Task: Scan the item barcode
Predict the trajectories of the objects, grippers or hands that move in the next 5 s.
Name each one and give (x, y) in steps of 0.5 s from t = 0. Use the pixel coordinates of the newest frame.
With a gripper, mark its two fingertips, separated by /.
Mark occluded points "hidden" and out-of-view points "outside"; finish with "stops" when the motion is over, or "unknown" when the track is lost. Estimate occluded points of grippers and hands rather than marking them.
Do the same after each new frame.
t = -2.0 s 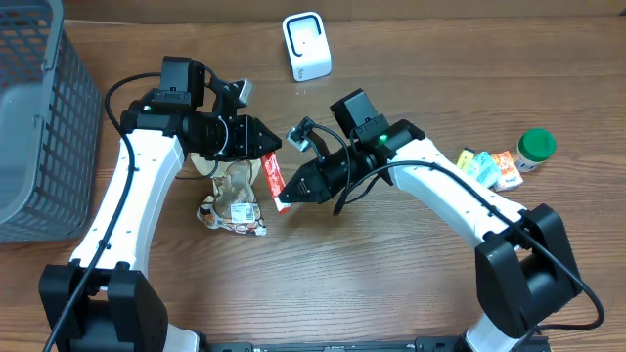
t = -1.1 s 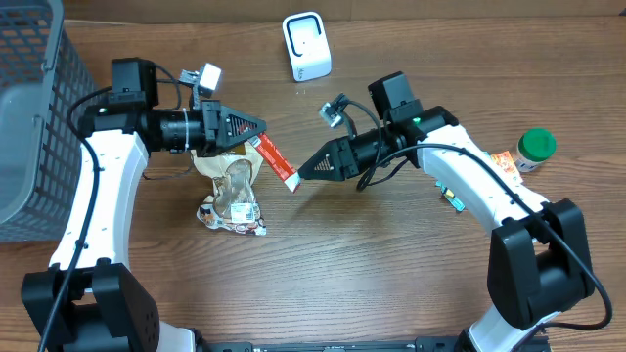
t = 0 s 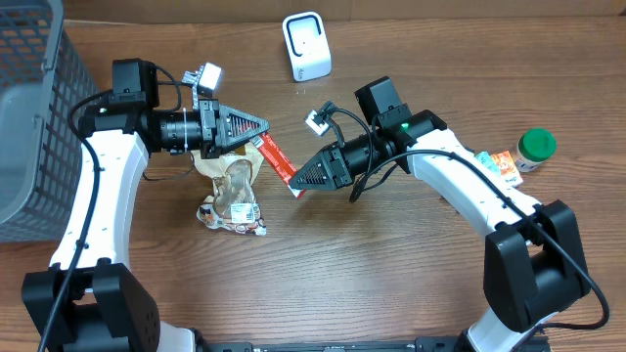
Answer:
red stick packet: (280, 164) (288, 158) (295, 152) (310, 108) (323, 45) (335, 6) (303, 31) (328, 30) (325, 28) (323, 25) (336, 48)
robot's left gripper: (263, 124)/(263, 124) (258, 127)/(258, 127) (215, 145)/(217, 144) (155, 135)/(202, 123) (132, 116)/(184, 113) stops
robot's right gripper: (293, 185)/(295, 182) (298, 185)/(298, 185) (310, 179)/(310, 179) (330, 138)/(330, 138) (363, 41)/(363, 41) (346, 9)/(346, 9) (332, 39)/(332, 39) (355, 40)/(355, 40) (353, 45)/(353, 45) (347, 48)/(347, 48) (373, 60)/(376, 58)

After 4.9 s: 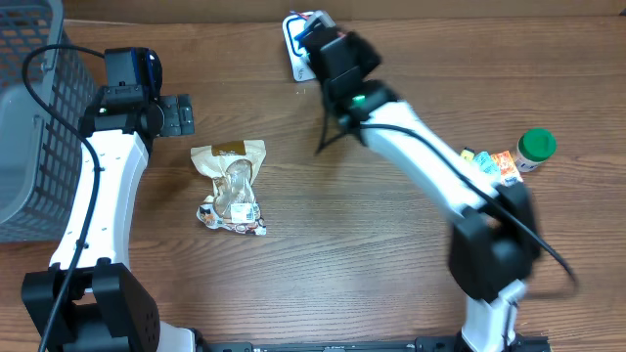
red stick packet: (321, 23) (396, 148) (400, 187) (408, 180) (420, 171) (427, 179) (434, 187) (440, 195) (442, 201) stops
robot's right gripper: (360, 50)/(361, 49) (412, 157)/(416, 156) (421, 190)/(421, 190) (428, 169)/(428, 169) (441, 179)/(447, 182) (421, 159)/(433, 162) (408, 172)/(419, 172) (429, 185)/(441, 186) (421, 161)/(441, 165) (332, 160)/(363, 161) (330, 160)/(372, 160)

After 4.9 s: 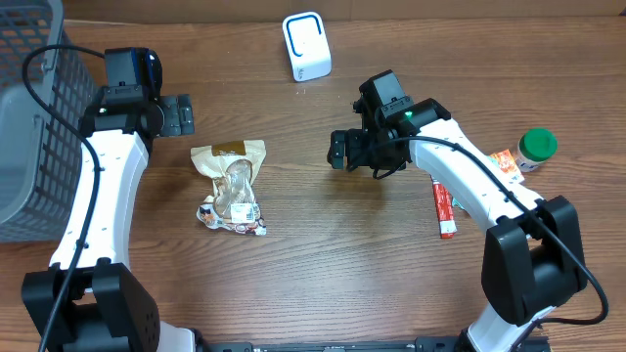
beige and brown snack pouch: (231, 188) (231, 188) (231, 188) (234, 187) (251, 186) (274, 188) (289, 191) (293, 201) (294, 208) (290, 211) (285, 215)
robot's left gripper: (132, 116)/(183, 114) (137, 115)/(188, 113) (202, 151)/(213, 148) (201, 179)/(212, 176) (248, 187)/(259, 186) (285, 207)/(293, 210) (277, 198)/(300, 203) (245, 223)/(266, 226) (216, 178)/(248, 181) (211, 190)/(252, 187) (220, 186)/(248, 183)

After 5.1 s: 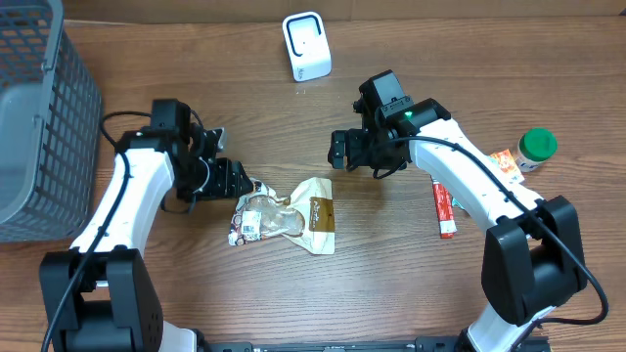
beige and brown snack pouch: (285, 215) (285, 215) (285, 216) (281, 217) (278, 219) (271, 224) (261, 231) (257, 234) (258, 233) (271, 220) (290, 218)
robot's left gripper: (223, 189)/(250, 187) (237, 203)/(258, 202) (242, 207)/(259, 205) (242, 207)/(259, 205) (243, 207)/(257, 206) (243, 207)/(257, 206) (242, 207)/(256, 206) (239, 205)/(258, 203) (206, 163)/(229, 160) (147, 160)/(194, 154) (141, 147)/(187, 144)
robot's right gripper: (331, 160)/(373, 160) (326, 163)/(361, 164) (312, 196)/(348, 196) (288, 211)/(323, 209) (281, 209)/(314, 212) (271, 219)/(298, 221) (263, 231)/(277, 229) (266, 231)/(273, 230) (268, 233)/(275, 232) (290, 216)/(291, 214) (322, 203)/(321, 201)

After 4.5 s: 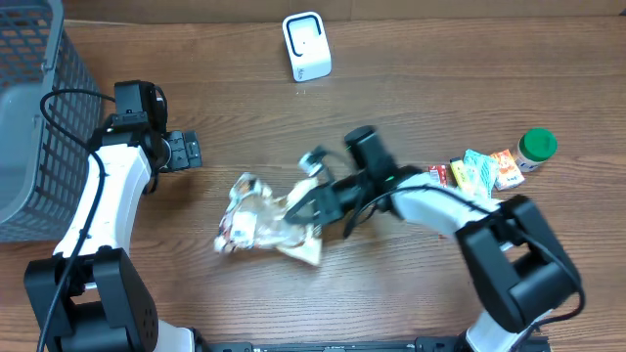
beige and brown snack pouch: (271, 220) (290, 218) (309, 215) (320, 214) (320, 213) (336, 181) (350, 53) (340, 43) (330, 34) (320, 25) (320, 28)
robot's left gripper: (147, 160)/(194, 154) (141, 147)/(187, 144) (137, 144)/(182, 142) stops
robot's right gripper: (290, 216)/(291, 214) (322, 203)/(321, 201) (336, 218)/(337, 215) (336, 215)/(337, 212) (336, 215)/(337, 212) (352, 177)/(355, 174) (369, 76)/(374, 71) (339, 26)/(343, 21) (334, 20)/(337, 15) (324, 29)/(327, 25) (322, 34)/(325, 30)

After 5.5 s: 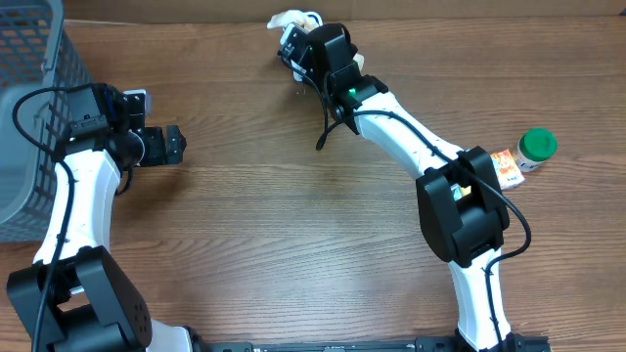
red stick packet: hidden hidden (442, 201) (442, 201) (442, 201) (442, 201) (442, 201) (444, 203) (451, 209) (460, 214) (458, 214)
beige and brown snack pouch: (316, 42) (338, 34) (360, 26) (411, 96) (413, 162) (418, 163) (406, 164) (408, 165) (420, 171) (446, 175) (446, 173)
yellow highlighter: (465, 184) (465, 184) (465, 184) (465, 184) (465, 184) (465, 184) (462, 183) (454, 183) (462, 190) (472, 201) (471, 203)
teal packet: (474, 182) (474, 182) (474, 182) (474, 182) (474, 182) (474, 182) (475, 182) (477, 183) (484, 186) (497, 196) (497, 196)
robot's right gripper: (320, 50)/(323, 46) (315, 53)/(318, 49) (344, 35)/(348, 32) (421, 126)/(426, 124) (424, 166)/(429, 166) (432, 166)/(451, 169) (431, 154)/(458, 156) (406, 139)/(413, 139) (428, 172)/(435, 173) (442, 151)/(459, 154) (428, 134)/(475, 143)

